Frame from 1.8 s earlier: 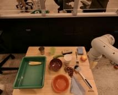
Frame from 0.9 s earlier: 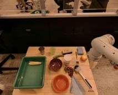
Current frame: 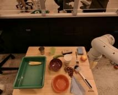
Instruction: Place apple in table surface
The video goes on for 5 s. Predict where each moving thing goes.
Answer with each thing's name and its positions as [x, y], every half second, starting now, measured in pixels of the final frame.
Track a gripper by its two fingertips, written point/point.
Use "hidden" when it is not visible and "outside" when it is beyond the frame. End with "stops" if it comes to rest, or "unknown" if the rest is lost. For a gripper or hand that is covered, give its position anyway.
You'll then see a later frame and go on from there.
robot's right gripper: [92, 68]/[88, 55] [92, 68]/[88, 55] [92, 68]/[88, 55] [92, 68]/[88, 55] [90, 66]/[87, 53] [89, 65]/[86, 53] [87, 64]/[84, 53] [87, 62]/[84, 52] [86, 62]/[84, 52] [86, 62]/[84, 52] [85, 61]/[83, 52]

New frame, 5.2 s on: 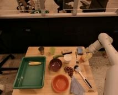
red-yellow apple: [83, 59] [83, 59] [83, 58] [83, 58] [83, 58] [84, 58] [84, 58] [85, 57] [86, 57] [86, 57] [87, 57]
robot's right gripper: [85, 61]/[83, 52] [85, 61]/[84, 52] [84, 61]/[84, 52] [84, 62]/[83, 53] [85, 62]/[84, 54] [84, 60]/[83, 56] [84, 58]/[84, 58] [84, 57]/[84, 57] [85, 57]/[85, 56] [86, 57]/[86, 56] [88, 57]/[88, 57]

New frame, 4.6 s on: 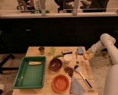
red-yellow apple: [87, 57] [87, 57] [88, 58] [88, 59] [88, 59] [88, 60] [89, 64] [88, 67] [88, 68] [87, 69] [86, 70]
robot's right gripper: [87, 57]/[87, 56] [88, 57]/[88, 57] [89, 58]/[89, 58] [89, 58]/[89, 58] [89, 59]/[89, 58] [89, 60]/[89, 59] [90, 63]/[90, 63] [89, 66]/[89, 66] [88, 68]/[88, 67] [87, 68]/[87, 68] [87, 69]/[87, 69]

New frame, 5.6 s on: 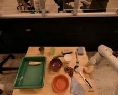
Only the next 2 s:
robot's right gripper: [87, 70]/[86, 69] [87, 70]/[86, 69] [87, 70]/[87, 69] [87, 70]/[86, 69] [88, 74]/[86, 66]

